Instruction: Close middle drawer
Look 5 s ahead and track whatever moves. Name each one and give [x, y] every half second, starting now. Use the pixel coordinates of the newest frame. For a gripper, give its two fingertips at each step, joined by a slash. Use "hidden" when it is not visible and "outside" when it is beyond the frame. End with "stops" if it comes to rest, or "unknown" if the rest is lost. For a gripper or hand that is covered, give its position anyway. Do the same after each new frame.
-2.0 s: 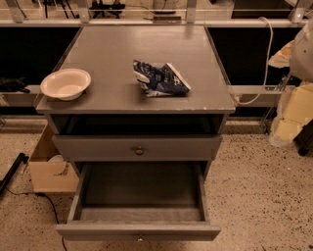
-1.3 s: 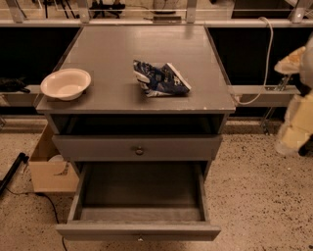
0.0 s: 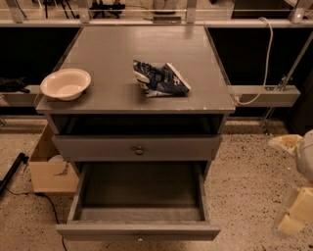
robot gripper: [269, 143]/[280, 234] [248, 156]/[262, 249] [237, 159]/[250, 248] [230, 165]/[238, 237] [229, 185]/[229, 214] [229, 196]/[230, 201] [230, 197]/[230, 202] [233, 200]/[233, 206] [232, 209]/[233, 214] [227, 221]/[227, 227] [215, 239]/[216, 244]

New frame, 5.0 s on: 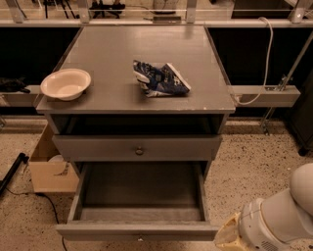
robot gripper: [215, 239]/[216, 244] [213, 242]/[214, 247] [211, 247]/[212, 249] [205, 247]/[206, 249] [190, 247]/[191, 249] [185, 242]/[186, 246] [182, 244]/[183, 249] [176, 248]/[177, 249] [169, 249]/[171, 249] [169, 249]/[171, 249] [163, 249]/[165, 249]

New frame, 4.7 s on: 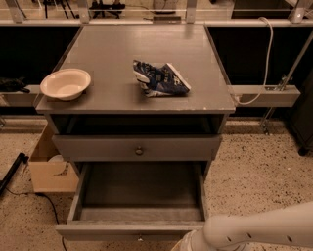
gray wooden drawer: [140, 200] [140, 200] [140, 194] [141, 186] [141, 182] stops
robot gripper: [169, 249]/[171, 249] [160, 249]/[161, 249] [154, 249]/[156, 249] [150, 249]/[153, 249] [149, 247]/[152, 249] [149, 240]/[152, 244] [149, 224]/[151, 228] [149, 213]/[150, 216] stops

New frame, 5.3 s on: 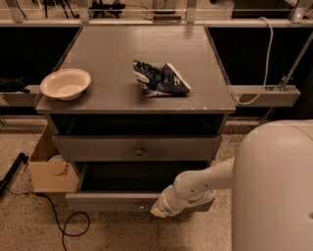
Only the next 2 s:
gray wooden drawer: [141, 178] [141, 178] [141, 178] [142, 173] [142, 160]

